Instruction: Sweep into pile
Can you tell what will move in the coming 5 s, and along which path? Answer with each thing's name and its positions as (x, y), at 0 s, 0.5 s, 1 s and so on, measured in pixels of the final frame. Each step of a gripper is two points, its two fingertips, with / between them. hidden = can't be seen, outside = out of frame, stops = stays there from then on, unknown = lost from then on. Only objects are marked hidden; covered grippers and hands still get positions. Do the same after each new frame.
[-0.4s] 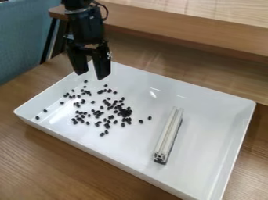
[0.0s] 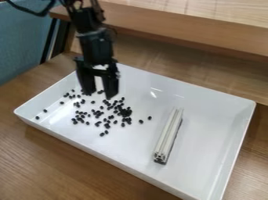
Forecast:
silver aluminum bar: (169, 135) (169, 135) (169, 135) (168, 135) (167, 135) (160, 133) (132, 123) (112, 113) (96, 105) (80, 100) (79, 99)
black beans: (99, 110) (99, 110) (99, 110) (99, 110) (99, 110) (99, 110) (96, 108) (90, 104) (80, 100) (71, 98) (70, 97)
black robot gripper: (89, 94)/(111, 98) (110, 108)/(135, 111) (131, 122)/(160, 125) (143, 133)/(170, 136) (149, 141)/(169, 146) (147, 145)/(161, 151) (118, 133)/(132, 139) (98, 120)/(111, 126) (81, 112)/(93, 117) (66, 106)/(79, 112) (61, 100)/(77, 105)

